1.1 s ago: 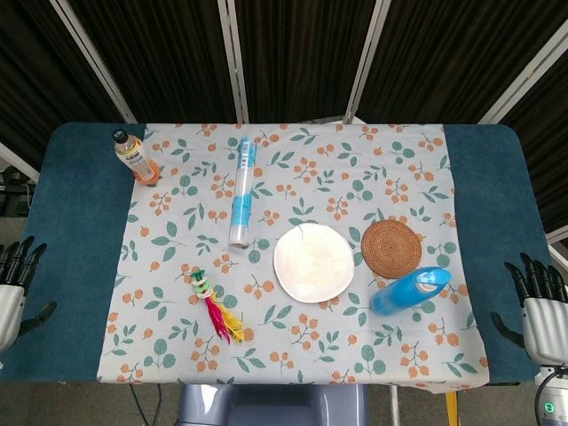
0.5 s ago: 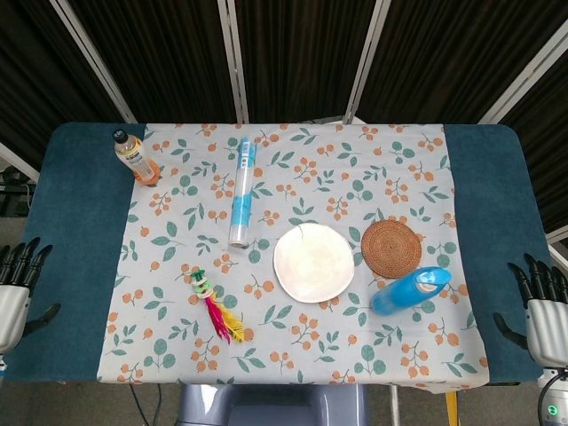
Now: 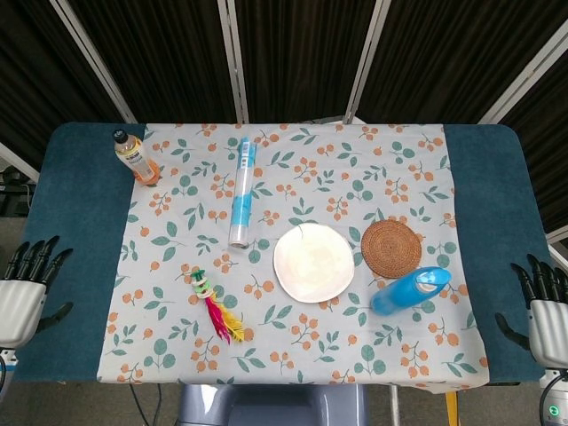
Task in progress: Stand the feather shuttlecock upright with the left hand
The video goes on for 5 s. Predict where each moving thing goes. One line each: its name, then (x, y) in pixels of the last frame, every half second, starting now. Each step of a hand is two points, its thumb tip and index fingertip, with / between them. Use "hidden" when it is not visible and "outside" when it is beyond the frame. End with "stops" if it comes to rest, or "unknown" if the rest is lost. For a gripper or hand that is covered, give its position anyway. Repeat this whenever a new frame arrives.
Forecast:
pink and yellow feather shuttlecock: (216, 307) (216, 307) (216, 307) (216, 307) (216, 307) (216, 307) (216, 307) (216, 307) (216, 307) (217, 303) (217, 293)
left robot hand: (71, 304)/(71, 249) (138, 308)/(153, 276) (193, 323)/(212, 300) (212, 326)/(223, 313) (216, 329)/(226, 317) (222, 332)/(231, 322) (224, 333)/(231, 324) (221, 330)/(225, 323) (219, 327)/(222, 323) (218, 320)/(221, 316) (216, 301)/(218, 296)
right robot hand: (498, 314)/(512, 264) (500, 315)/(514, 264) (505, 315)/(521, 265) (507, 315)/(524, 265) stops

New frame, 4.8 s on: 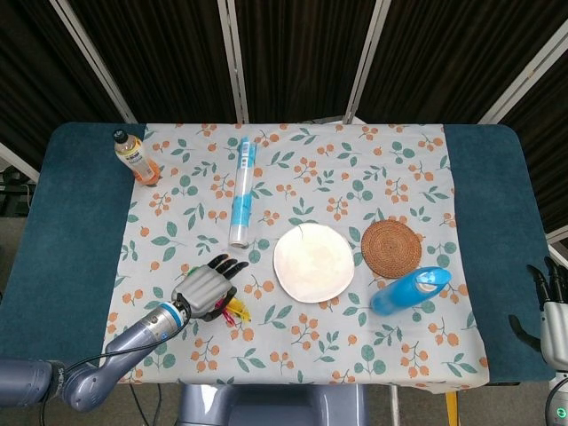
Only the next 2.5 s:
pink and yellow feather shuttlecock: (217, 297) (217, 285) (204, 280) (204, 282) (194, 278) (180, 273)
left robot hand: (219, 311)/(222, 307) (210, 286)/(213, 280) (194, 277)/(197, 271) (188, 277)/(191, 270) (180, 277)/(183, 270) (169, 269)/(184, 241)

